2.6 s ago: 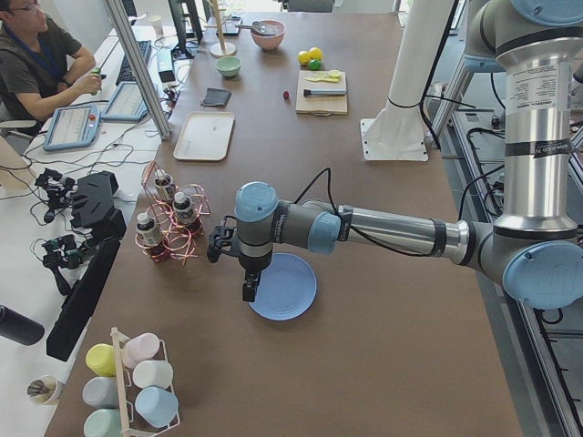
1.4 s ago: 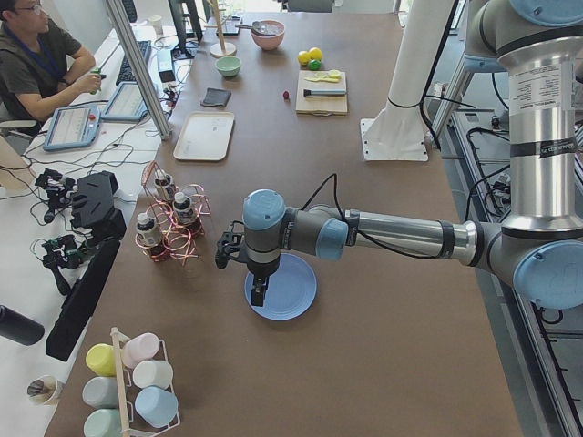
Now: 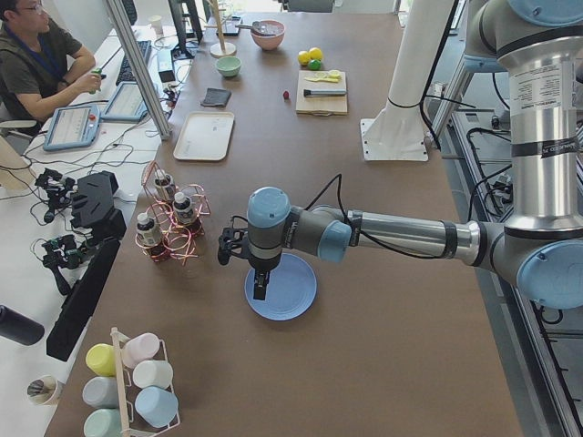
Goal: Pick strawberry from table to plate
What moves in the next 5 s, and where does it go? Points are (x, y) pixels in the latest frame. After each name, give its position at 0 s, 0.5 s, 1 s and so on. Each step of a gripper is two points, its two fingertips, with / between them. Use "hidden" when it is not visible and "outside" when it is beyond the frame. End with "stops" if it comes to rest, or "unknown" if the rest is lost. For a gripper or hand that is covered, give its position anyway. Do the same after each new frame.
blue plate: (281, 287) (281, 287) (281, 287) (281, 287) (281, 287) (281, 287) (281, 287) (281, 287) (281, 287) (280, 281) (280, 234)
robot's left gripper: (259, 295)/(264, 265) (267, 301)/(276, 271) (267, 303)/(276, 274) (265, 302)/(274, 272) (262, 307)/(269, 277) (259, 320)/(265, 292) (265, 331)/(270, 306) (268, 332)/(272, 313) (271, 327)/(273, 318) (271, 319)/(272, 317) (267, 273)/(268, 272)
robot's right gripper: (287, 13)/(282, 6) (287, 13)/(282, 6) (288, 13)/(283, 7) (288, 14)/(283, 7) (287, 14)/(283, 7) (284, 22)/(280, 15) (283, 29)/(279, 22) (284, 29)/(279, 23) (284, 29)/(279, 23) (284, 29)/(279, 23) (280, 31)/(275, 25)

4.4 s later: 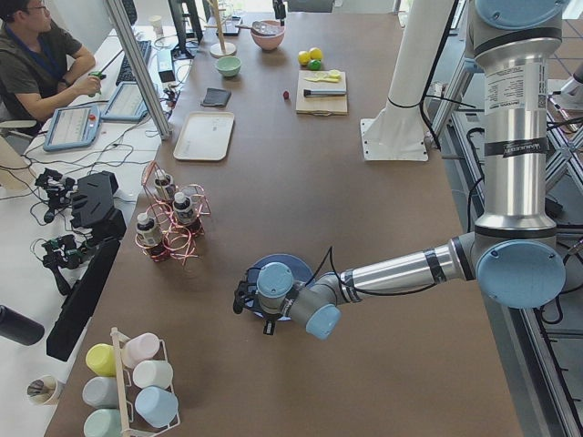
blue plate: (281, 288) (280, 240) (279, 193) (285, 165) (293, 145) (298, 133) stops
red strawberry: (286, 95) (286, 95) (286, 95) (286, 95) (286, 95) (286, 95) (286, 95) (286, 95) (286, 94) (286, 98) (287, 107)
robot's left gripper: (272, 321)/(272, 319) (269, 281)/(269, 280) (271, 223)/(271, 221) (282, 175)/(282, 174) (298, 157)/(298, 157) (302, 152)/(302, 151) (302, 152)/(302, 150) (302, 157)/(300, 145) (300, 158)/(298, 145) (293, 157)/(292, 145) (272, 174)/(273, 160)
robot's right gripper: (284, 29)/(279, 23) (281, 30)/(276, 24) (278, 44)/(274, 38) (280, 57)/(275, 50) (280, 76)/(276, 68) (283, 90)/(280, 81) (285, 97)/(282, 88) (286, 99)/(283, 91) (286, 99)/(285, 95) (283, 99)/(281, 96) (284, 109)/(283, 106)

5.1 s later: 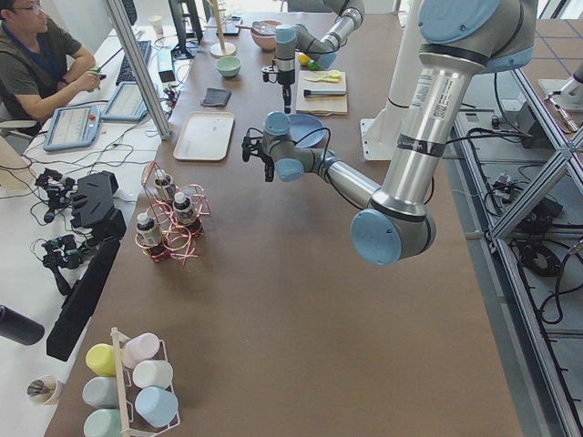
red strawberry: (287, 110) (294, 124) (296, 127) stops
robot's left gripper: (268, 180)/(269, 165) (256, 203)/(259, 185) (253, 210)/(258, 191) (254, 212)/(258, 192) (254, 217)/(258, 196) (243, 243)/(250, 222) (240, 277)/(249, 251) (247, 298)/(255, 268) (248, 302)/(255, 271) stops
robot's right gripper: (287, 114)/(286, 111) (293, 129)/(293, 125) (297, 134)/(297, 130) (298, 135)/(297, 129) (285, 114)/(285, 105) (271, 67)/(270, 60) (278, 30)/(274, 24) (285, 11)/(281, 4) (288, 8)/(285, 2) stops

